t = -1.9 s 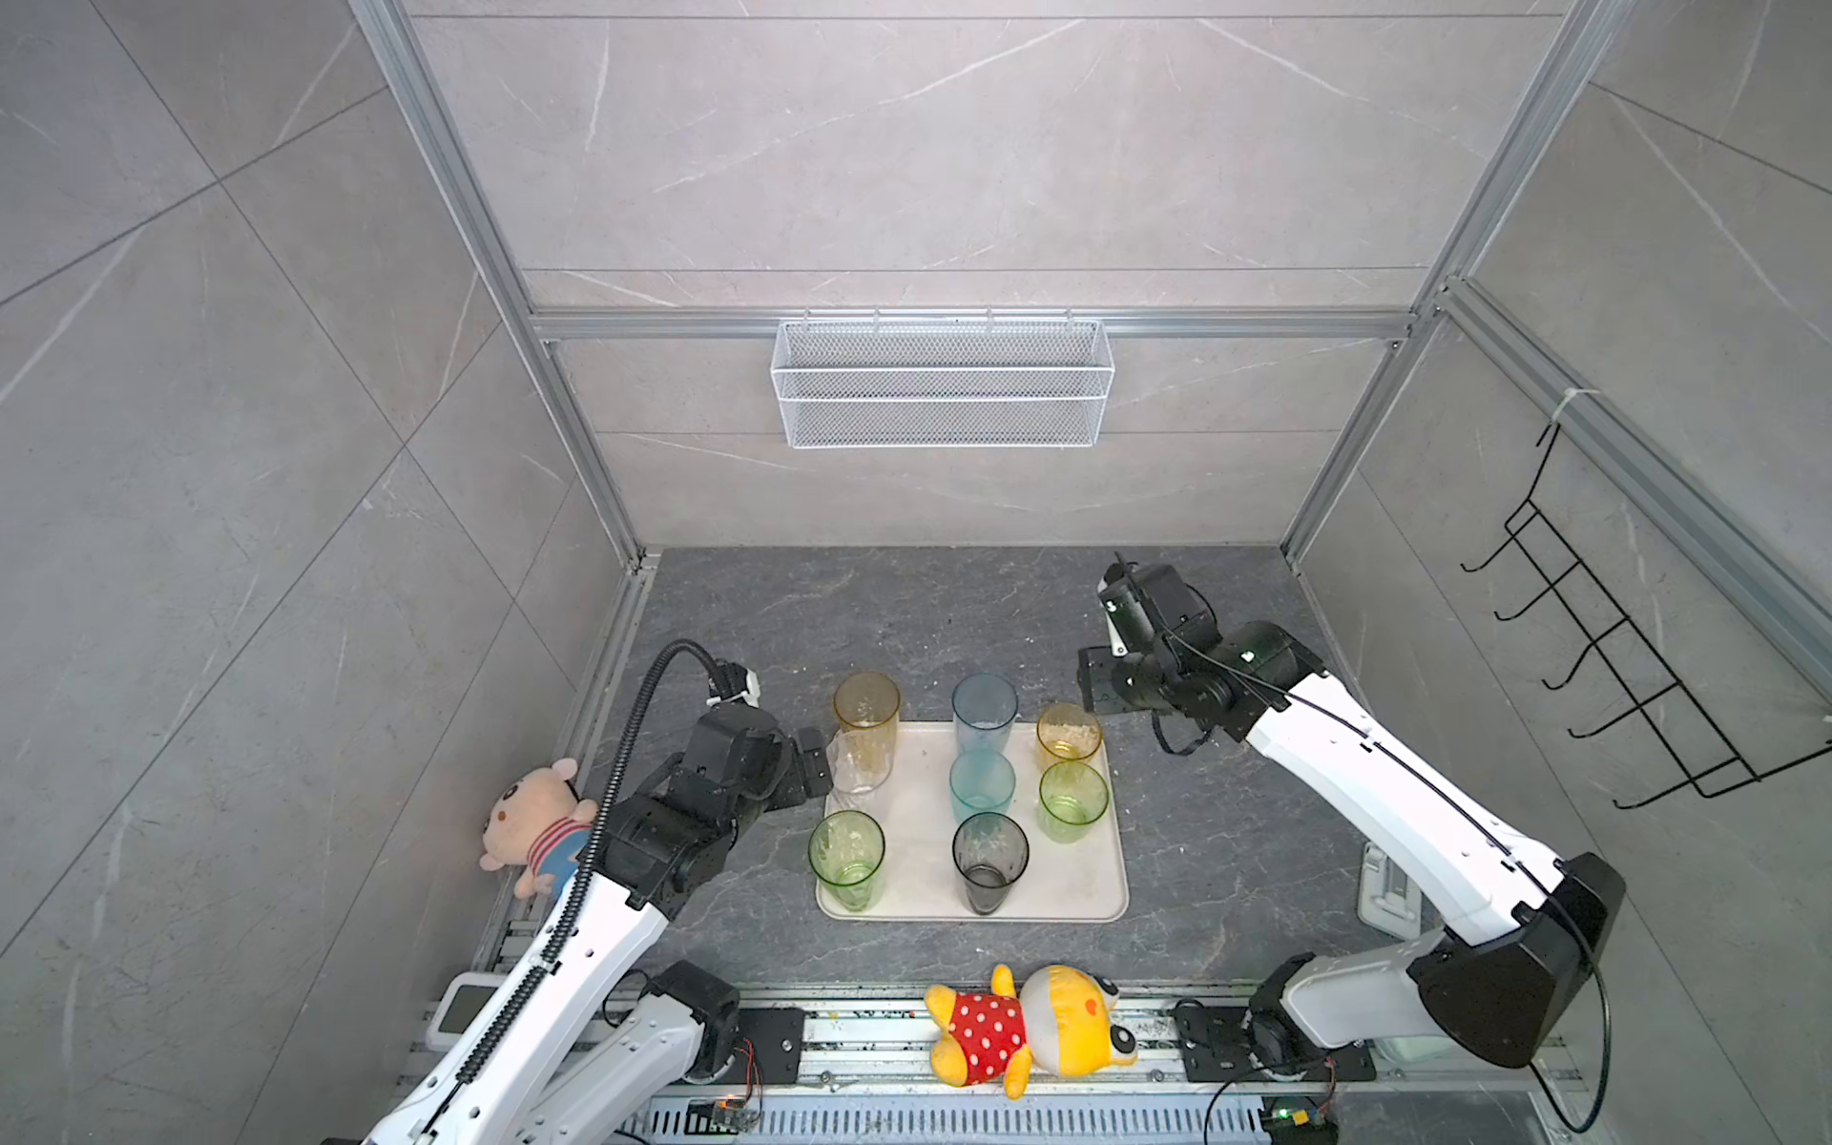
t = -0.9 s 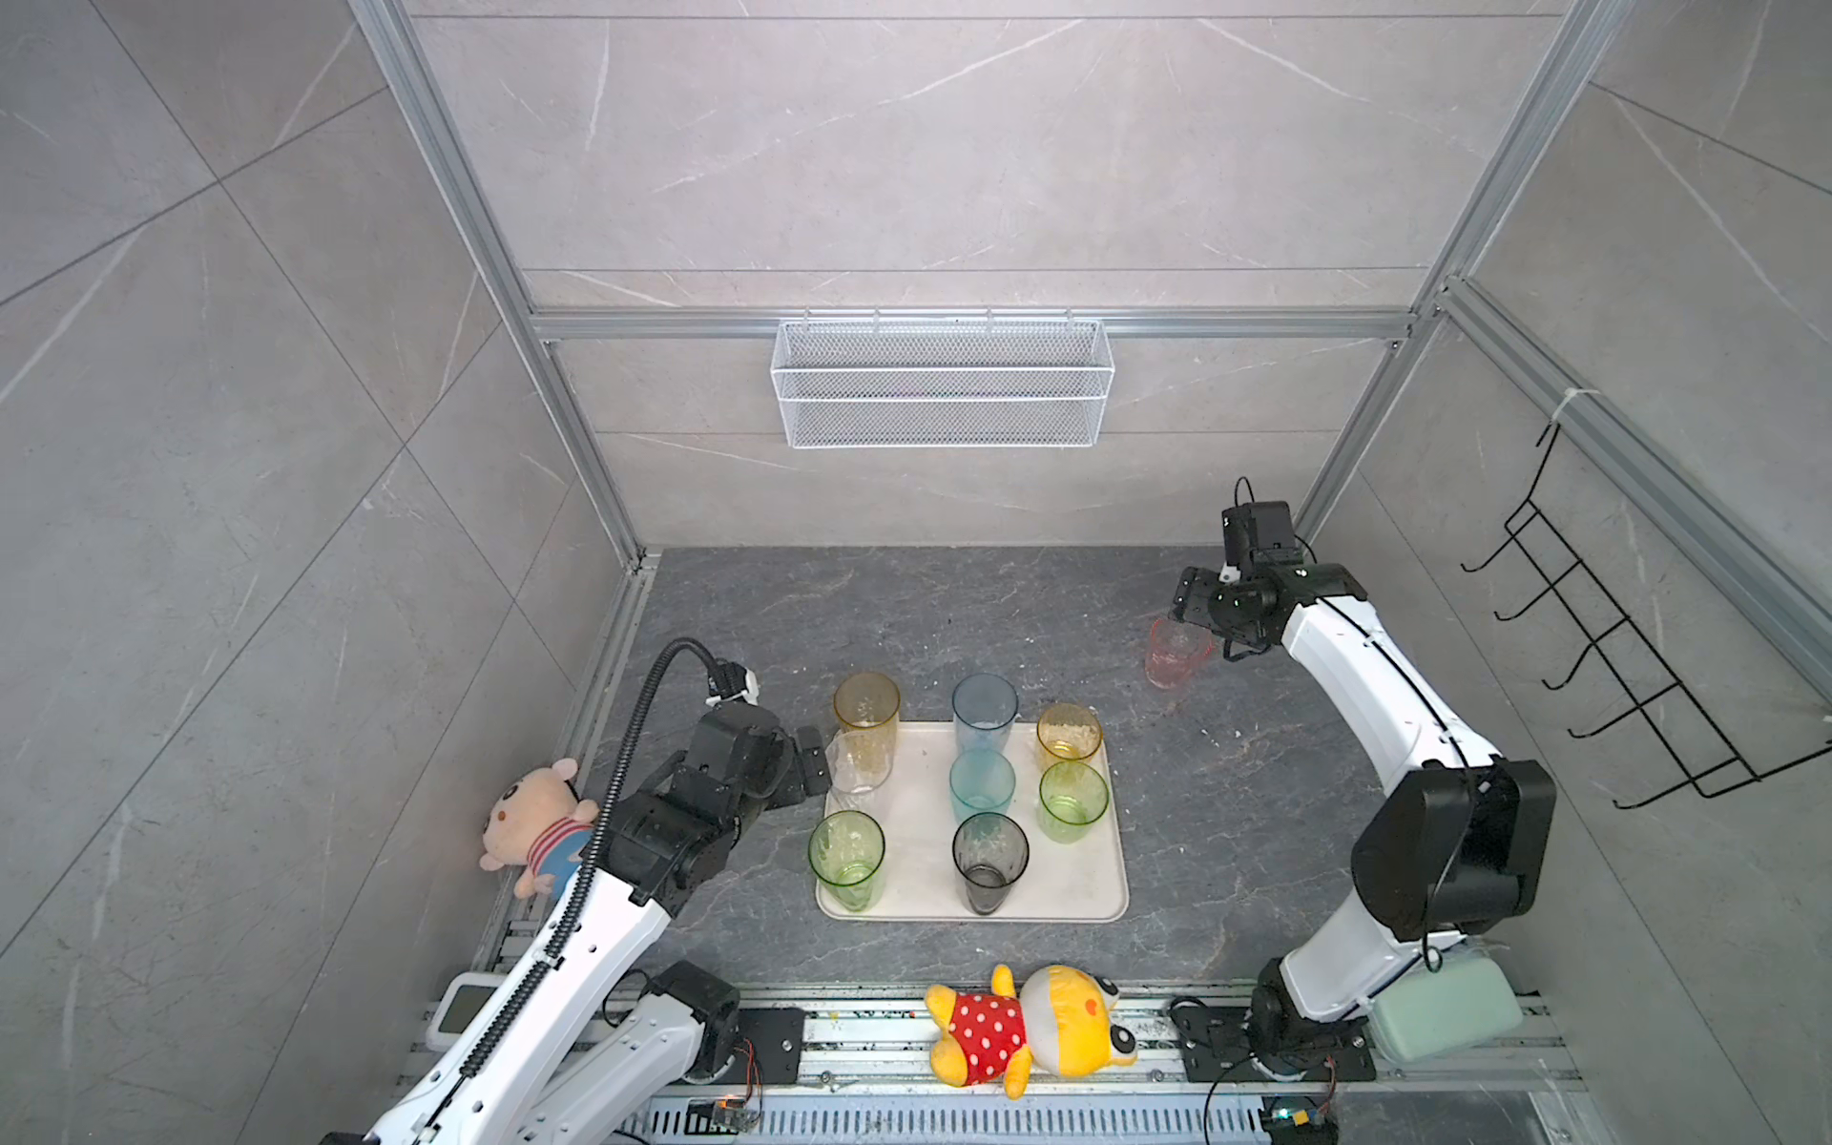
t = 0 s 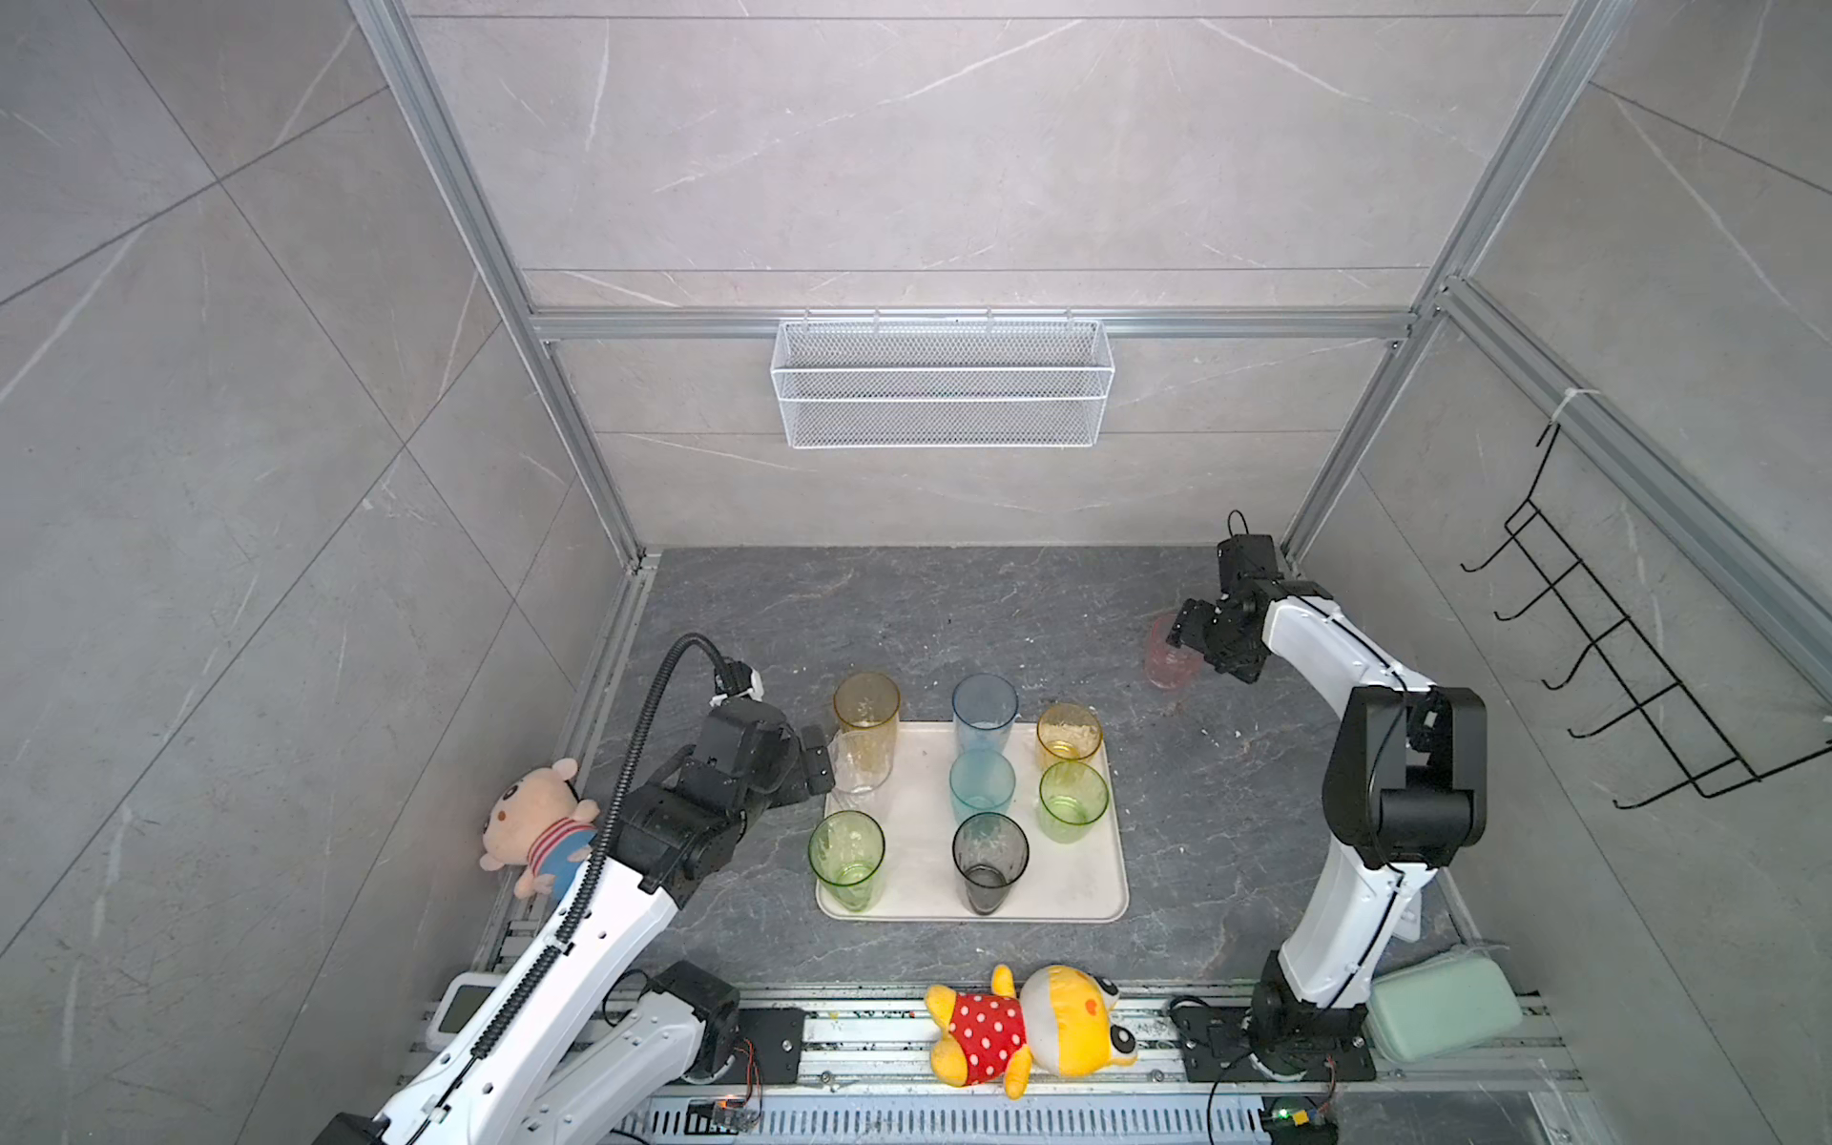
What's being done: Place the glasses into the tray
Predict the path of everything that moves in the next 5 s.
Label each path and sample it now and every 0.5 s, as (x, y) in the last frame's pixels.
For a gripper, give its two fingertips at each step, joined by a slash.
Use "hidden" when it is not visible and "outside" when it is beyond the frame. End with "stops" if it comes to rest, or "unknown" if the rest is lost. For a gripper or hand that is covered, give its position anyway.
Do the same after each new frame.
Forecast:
pink glass: (1174, 650) (1174, 650) (1171, 647) (1164, 647) (1165, 640) (1149, 657) (1125, 691) (1135, 745) (1134, 816) (1104, 869) (1084, 883)
robot's right gripper: (1176, 639)/(1226, 663) (1175, 649)/(1213, 669) (1181, 651)/(1201, 662) (1188, 658)/(1191, 660) (1194, 646)/(1197, 648) (1181, 665)/(1184, 666) (1160, 688)/(1163, 689) (1170, 736)/(1173, 736) (1170, 802)/(1174, 802) (1137, 861)/(1141, 860) (1112, 875)/(1115, 873)

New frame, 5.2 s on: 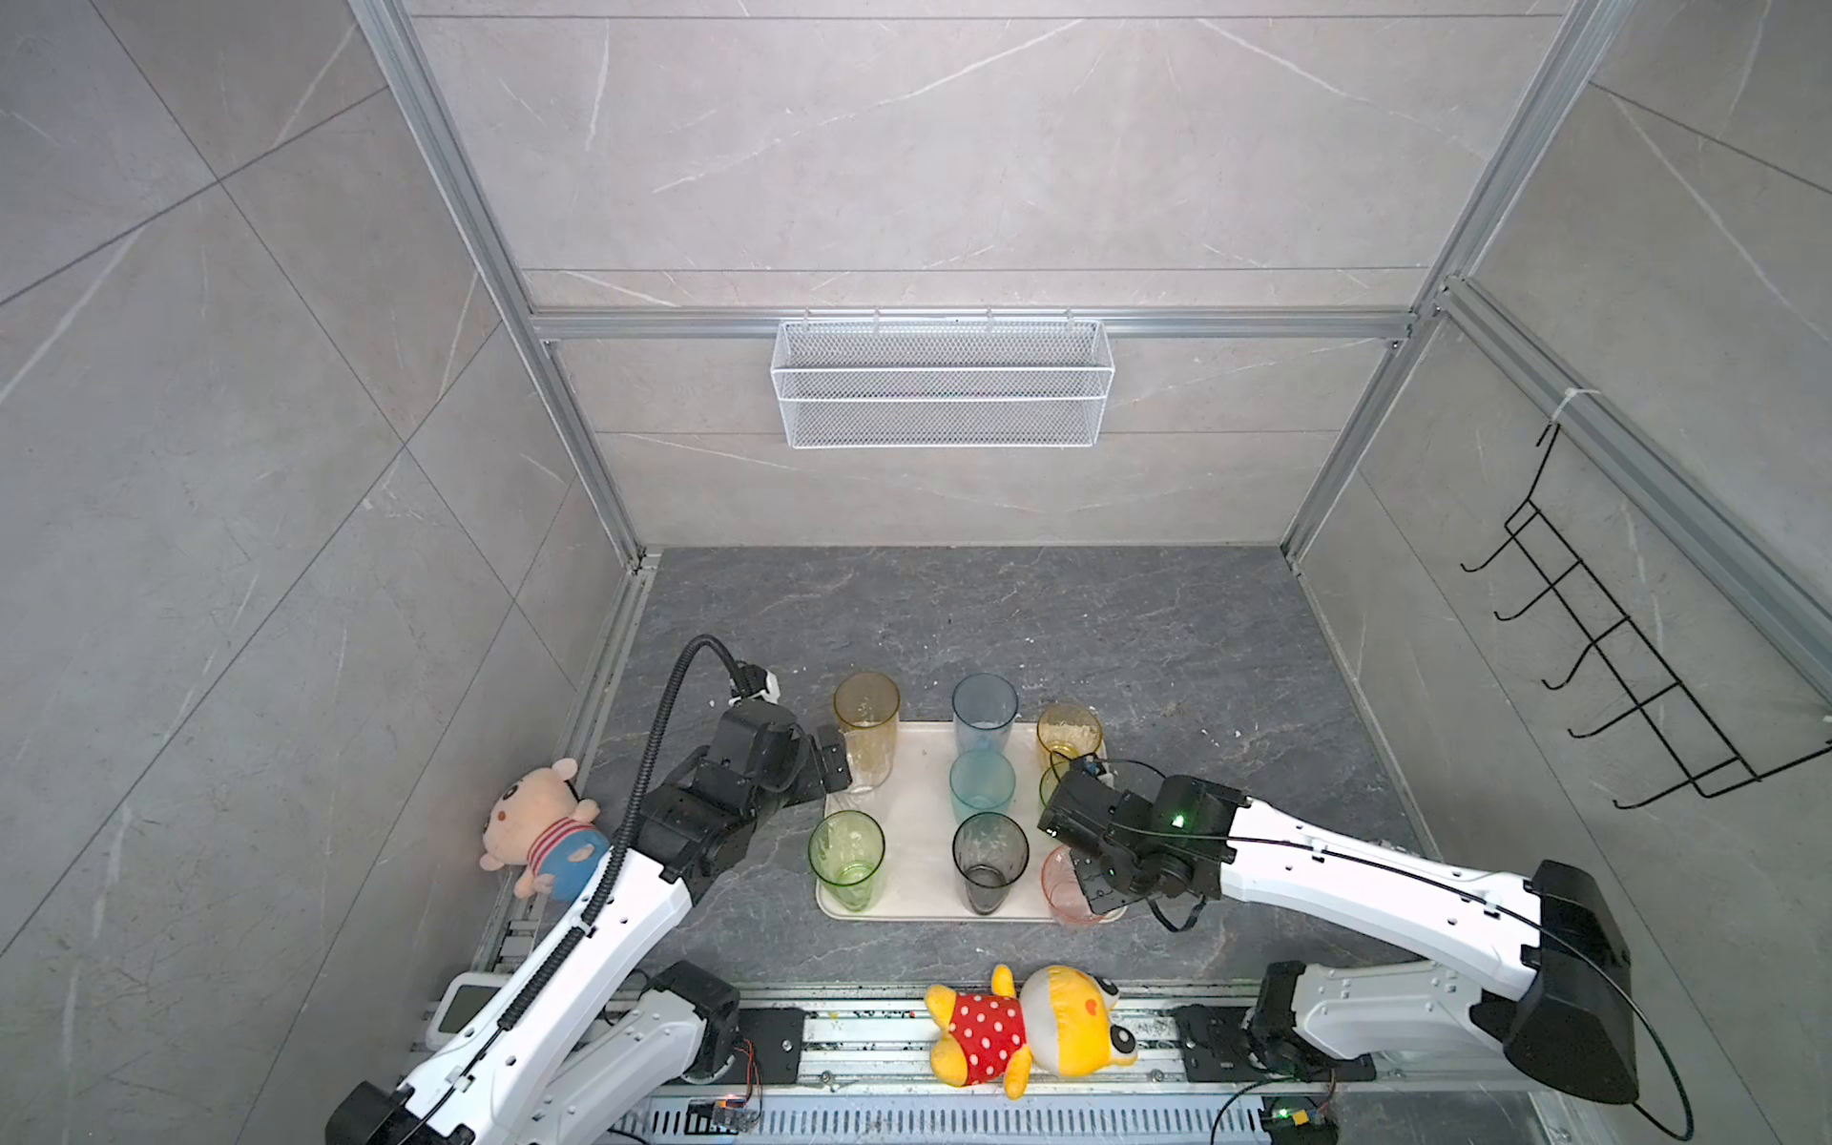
robot's left gripper: (768, 760)/(842, 741) (768, 761)/(842, 742) (768, 761)/(842, 742) (768, 761)/(842, 743) (744, 729)/(824, 714) (667, 711)/(748, 690) (633, 741)/(707, 715) (660, 733)/(730, 713) stops
robot's right gripper: (1107, 872)/(1110, 871) (1098, 867)/(1101, 866) (1104, 866)/(1108, 865) (1094, 868)/(1127, 859) (1096, 764)/(1163, 754) (1173, 665)/(1253, 678) (1206, 679)/(1279, 701) (1201, 685)/(1274, 705) (1185, 686)/(1258, 702) (1169, 699)/(1243, 709) (1168, 696)/(1240, 703)

